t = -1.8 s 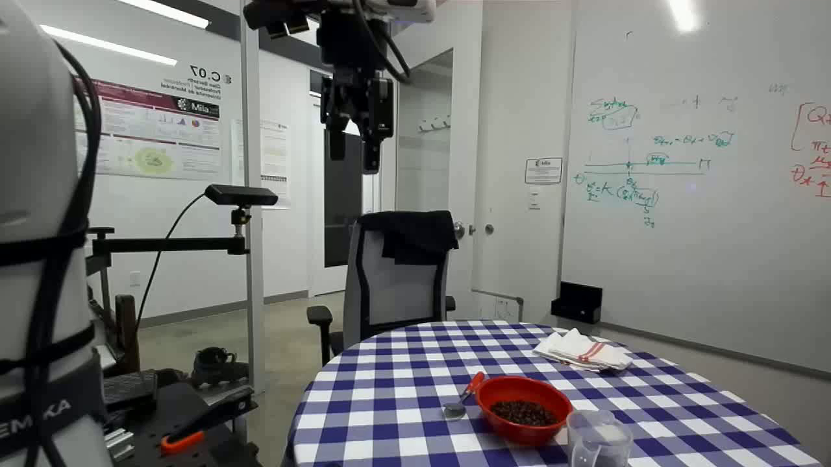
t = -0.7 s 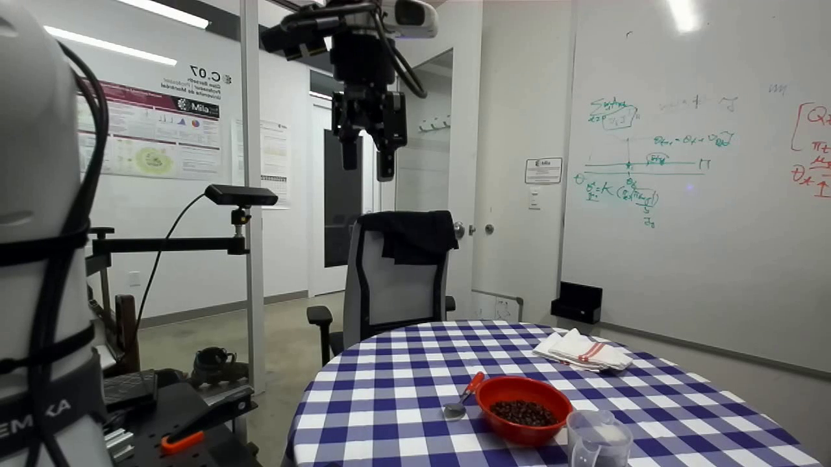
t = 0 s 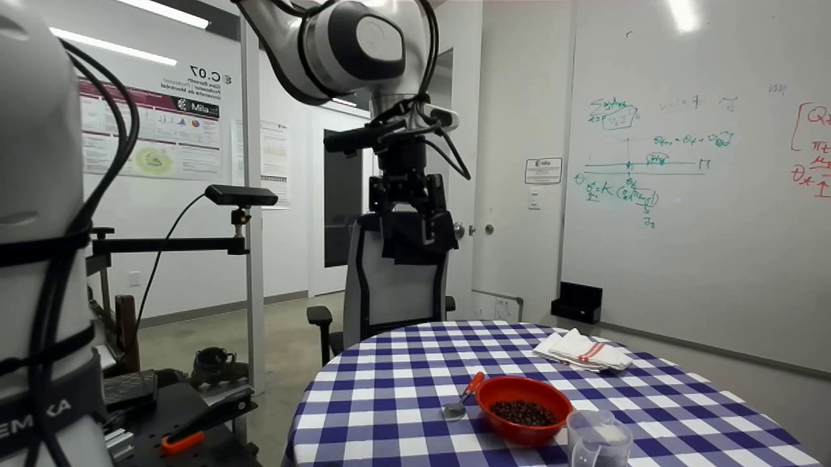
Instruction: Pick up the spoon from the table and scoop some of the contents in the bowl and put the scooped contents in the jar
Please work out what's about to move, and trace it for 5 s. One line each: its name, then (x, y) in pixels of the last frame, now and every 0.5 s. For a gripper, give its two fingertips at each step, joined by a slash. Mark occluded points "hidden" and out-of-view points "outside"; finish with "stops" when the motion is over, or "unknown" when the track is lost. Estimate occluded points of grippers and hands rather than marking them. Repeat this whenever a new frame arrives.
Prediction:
gripper: (428, 242)/(390, 237) (452, 253)/(416, 248) (471, 278)/(437, 275) (482, 304)/(448, 301) (492, 335)/(459, 330) (494, 356)/(460, 348) (490, 363)/(456, 352) (487, 374)/(454, 363) (481, 378)/(460, 371) (485, 378)/(478, 376) (500, 382)/(493, 379)

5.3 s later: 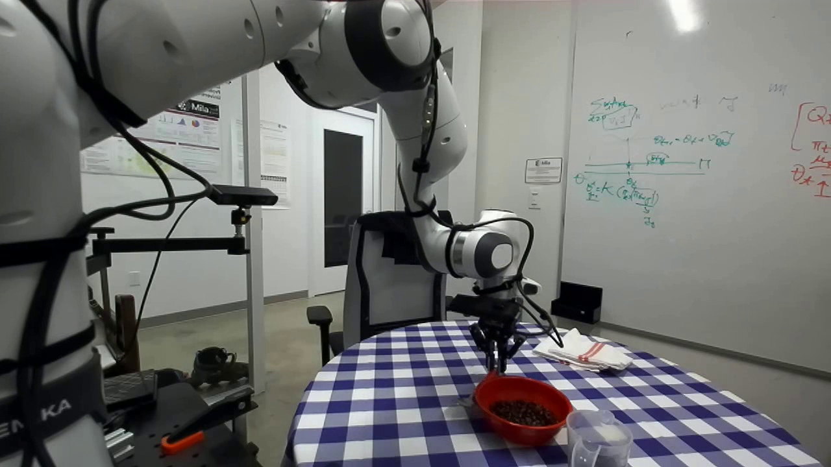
red-handled metal spoon: (475, 393) (469, 355) (491, 328) (531, 326) (552, 354) (546, 376) (547, 374) (555, 377) (546, 384) stops
gripper: (500, 373)/(492, 371) (491, 343)/(484, 340) (516, 310)/(508, 307) (559, 298)/(551, 295) (584, 319)/(576, 316) (579, 337)/(571, 334) (573, 332)/(565, 329) (590, 329)/(581, 325) (576, 336)/(569, 332) (568, 340)/(560, 337) (563, 336)/(556, 334)

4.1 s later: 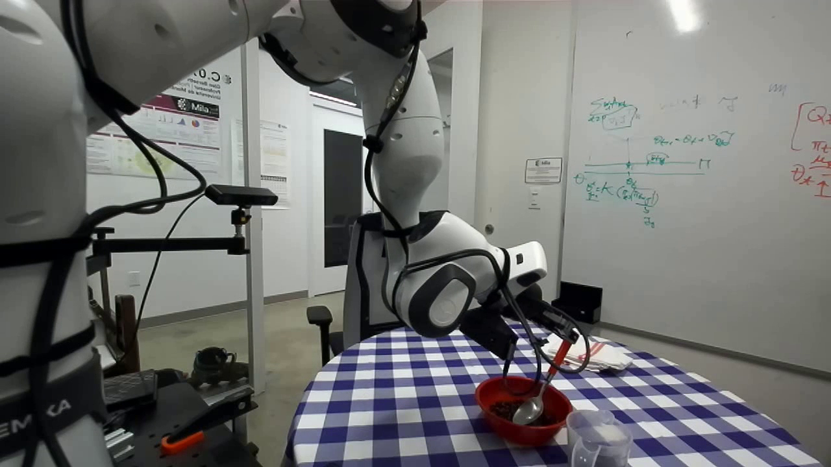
red-handled metal spoon: (543, 385) (548, 384) (552, 383) (556, 382) (543, 386) (531, 390) (523, 402) (529, 401) (530, 400) (524, 395) (521, 386)
small portion of coffee beans: (521, 416) (521, 416) (521, 416) (521, 417) (519, 418) (517, 419) (504, 419) (510, 417) (509, 416) (505, 416) (503, 411)
gripper: (572, 337)/(565, 334) (566, 340)/(559, 337) (564, 335)/(556, 332) (578, 324)/(570, 322) (569, 331)/(561, 329) (546, 343)/(539, 342) (545, 366)/(537, 364) (552, 373)/(543, 371) (551, 372)/(543, 370) (545, 365)/(536, 363) (543, 355)/(534, 353)

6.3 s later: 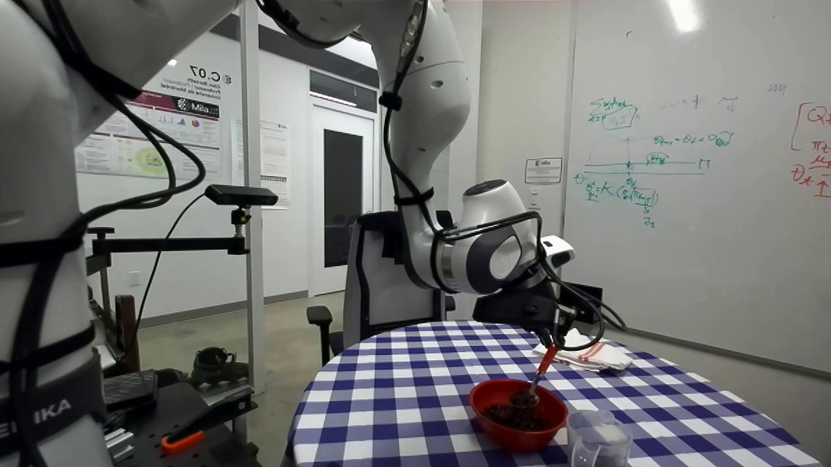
red-handled metal spoon: (535, 377) (553, 365) (580, 362) (607, 369) (620, 373) (627, 371) (628, 368) (628, 362) (629, 357) (625, 361) (620, 364)
small portion of coffee beans: (523, 398) (541, 382) (569, 379) (593, 388) (606, 393) (611, 390) (608, 390) (608, 387) (608, 383) (603, 387) (598, 390)
gripper: (557, 346)/(548, 345) (574, 335)/(565, 334) (603, 329)/(593, 329) (632, 335)/(620, 334) (648, 338)/(636, 337) (660, 331)/(648, 329) (659, 329)/(647, 327) (663, 323)/(651, 321) (662, 310)/(650, 308) stops

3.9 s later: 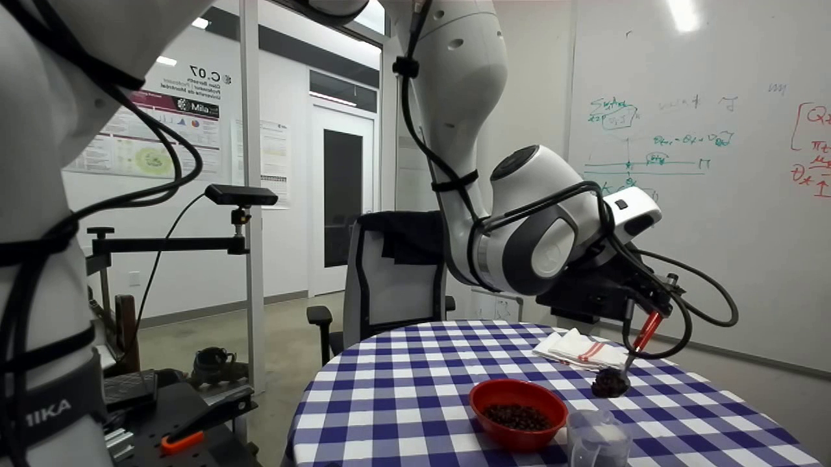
red-handled metal spoon: (630, 357) (625, 360) (621, 364) (617, 368) (623, 378) (630, 383) (635, 384) (640, 378) (641, 373) (641, 366) (644, 361)
small portion of coffee beans: (609, 383) (604, 386) (598, 390) (594, 394) (599, 405) (606, 409) (612, 411) (612, 411) (606, 416) (599, 432) hidden
gripper: (662, 312)/(650, 310) (664, 308)/(652, 306) (659, 311)/(648, 309) (657, 321)/(645, 318) (663, 331)/(652, 328) (673, 336)/(661, 332) (679, 331)/(668, 327) (682, 328)/(671, 324) (678, 319)/(666, 316) (675, 311)/(664, 308) (680, 302)/(669, 298)

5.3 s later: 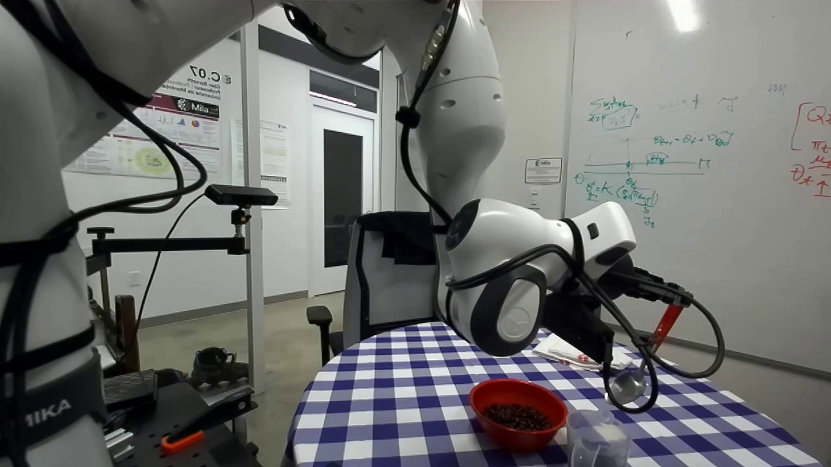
red-handled metal spoon: (645, 359) (627, 361) (600, 363) (559, 360) (520, 358) (484, 359) (454, 363) (444, 376) (433, 389) (428, 396) (429, 398)
gripper: (682, 298)/(670, 295) (661, 313)/(650, 310) (643, 315)/(633, 312) (593, 323)/(584, 320) (552, 328)/(544, 327) (509, 330)/(501, 329) (481, 347)/(473, 345) (464, 359)/(458, 357) (462, 374)/(455, 371) (463, 376)/(457, 374) (472, 377)/(451, 369)

